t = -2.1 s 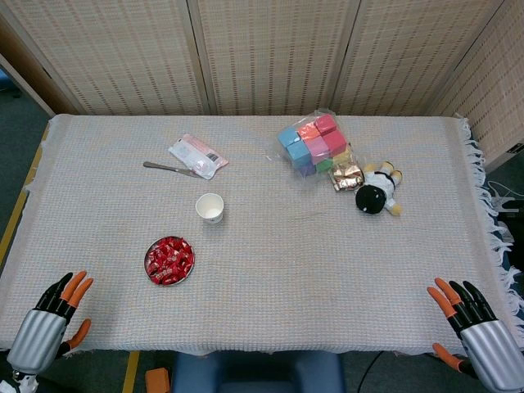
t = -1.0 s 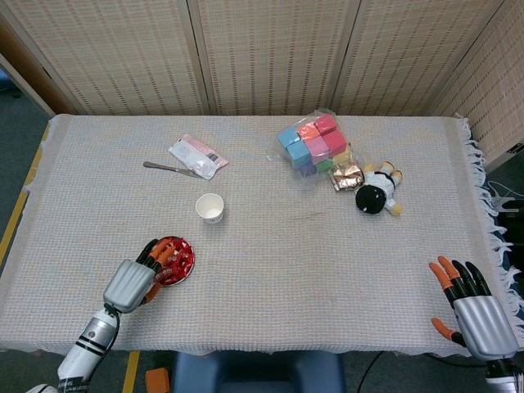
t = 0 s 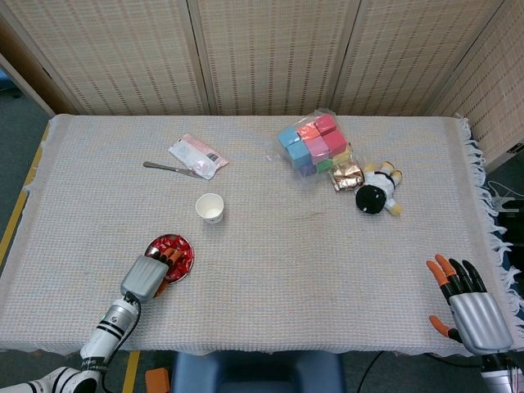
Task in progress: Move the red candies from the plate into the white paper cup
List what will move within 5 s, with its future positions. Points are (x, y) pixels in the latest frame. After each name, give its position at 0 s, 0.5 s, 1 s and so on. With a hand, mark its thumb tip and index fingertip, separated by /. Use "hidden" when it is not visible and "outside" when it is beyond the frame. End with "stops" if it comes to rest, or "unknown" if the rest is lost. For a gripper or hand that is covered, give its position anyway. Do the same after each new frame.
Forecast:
red wrapped candy: (173, 264) (171, 268) (169, 271) (168, 269) (168, 263) (185, 239) (205, 214) (212, 207) stops
left robot hand: (166, 282)/(181, 253) (168, 282)/(181, 259) (166, 279)/(176, 263) (166, 273)/(172, 261) (168, 267)/(173, 255) (185, 244)/(190, 231) (205, 219)/(211, 205) (211, 211)/(219, 194) (210, 211)/(221, 191) (197, 230)/(210, 208) (162, 294)/(175, 269)

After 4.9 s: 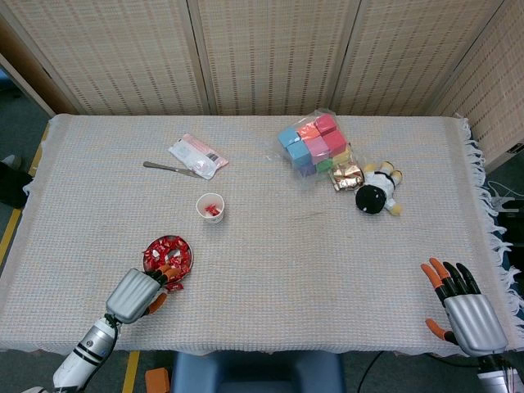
red wrapped candy: hidden (161, 273) (161, 273) (161, 273) (158, 276) (158, 276) (168, 265) (193, 238) (214, 217) (215, 210) (213, 211)
red wrapped candy: (151, 266) (151, 266) (151, 266) hidden hidden hidden hidden (137, 278) stops
left robot hand: (165, 295)/(178, 272) (143, 288)/(155, 252) (151, 285)/(164, 252) (156, 285)/(165, 263) (156, 284)/(162, 268) (157, 281)/(163, 265) (166, 269)/(171, 254) (191, 243)/(196, 229) (212, 222)/(218, 207) (213, 212)/(219, 196) (200, 235)/(209, 213)
right robot hand: (427, 320)/(422, 265) (425, 322)/(419, 267) (426, 320)/(421, 265) (427, 320)/(422, 265) (427, 320)/(422, 265) (427, 320)/(422, 265) (427, 319)/(423, 264) (428, 317)/(424, 262) (430, 314)/(428, 259) (432, 311)/(430, 257) (429, 314)/(426, 259)

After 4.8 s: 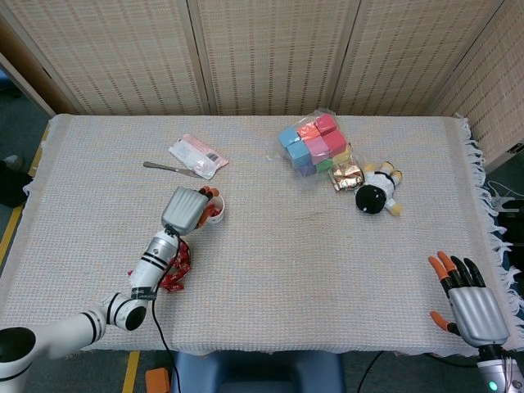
red wrapped candy: (175, 262) hidden (175, 262) (175, 262) (174, 263) (170, 265) (167, 266) (171, 256) (190, 232) (215, 212) (218, 206)
left robot hand: (210, 210)/(218, 192) (183, 271)/(195, 245) (172, 282)/(185, 255) (168, 279)/(181, 253) (166, 276)/(177, 253) (166, 273)/(173, 256) (166, 270)/(170, 258) (171, 261)/(175, 247) (191, 235)/(196, 220) (215, 215)/(220, 201) (218, 210)/(224, 195)
right robot hand: (431, 312)/(429, 257) (426, 317)/(422, 262) (424, 320)/(419, 265) (425, 320)/(419, 265) (425, 319)/(420, 265) (425, 320)/(420, 265) (424, 320)/(419, 265) (424, 319)/(419, 265) (427, 317)/(422, 262) (430, 312)/(427, 257) (431, 309)/(430, 255)

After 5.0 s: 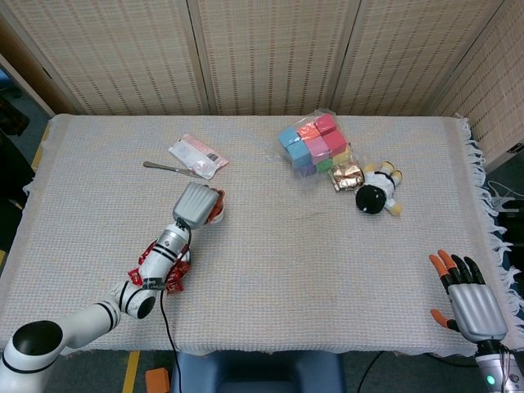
red wrapped candy: (135, 277) (135, 277) hidden (135, 277) (136, 278) (136, 279) (136, 282) (137, 286) (135, 286) (148, 265) (192, 223)
left robot hand: (218, 210)/(224, 195) (219, 206)/(228, 189) (201, 240)/(215, 213) (151, 281)/(162, 252) (132, 294)/(139, 265) (136, 288)/(142, 264) (138, 289)/(144, 270) (138, 292)/(143, 276) (136, 291)/(140, 278) (149, 269)/(151, 256) (193, 226)/(197, 211)
right robot hand: (431, 309)/(430, 255) (433, 310)/(431, 255) (430, 314)/(427, 259) (422, 320)/(416, 266) (421, 324)/(413, 270) (423, 324)/(415, 269) (423, 323)/(416, 269) (423, 324)/(416, 269) (423, 324)/(415, 269) (423, 323)/(416, 268) (425, 319)/(420, 264)

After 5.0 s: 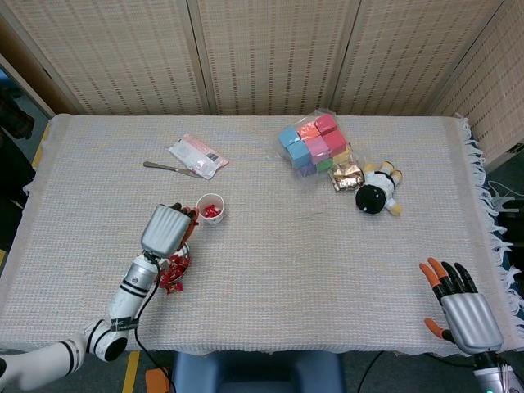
red wrapped candy: (192, 223) (215, 210) stops
left robot hand: (193, 226)/(197, 211) (213, 212)/(219, 197) (210, 216)/(219, 197) (200, 232)/(211, 209) (169, 286)/(182, 263) (163, 307)/(177, 286) (174, 300)/(186, 283) (176, 296)/(185, 284) (173, 293)/(180, 283) (175, 276)/(181, 266) (195, 231)/(199, 219)
right robot hand: (425, 319)/(420, 264) (428, 316)/(424, 261) (427, 317)/(423, 263) (426, 319)/(421, 264) (422, 324)/(415, 269) (419, 329)/(410, 275) (421, 329)/(412, 275) (421, 329)/(413, 274) (422, 328)/(413, 274) (422, 327)/(414, 272) (425, 321)/(419, 266)

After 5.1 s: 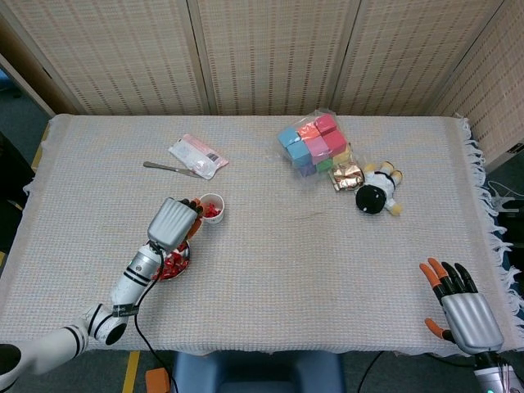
left robot hand: (200, 220)/(203, 208) (214, 210)/(219, 198) (205, 224)/(216, 202) (175, 263)/(189, 234) (162, 281)/(176, 253) (162, 276)/(176, 250) (164, 272)/(177, 246) (170, 267)/(184, 240) (174, 263)/(186, 240) (172, 262)/(179, 244) (169, 260)/(174, 246)

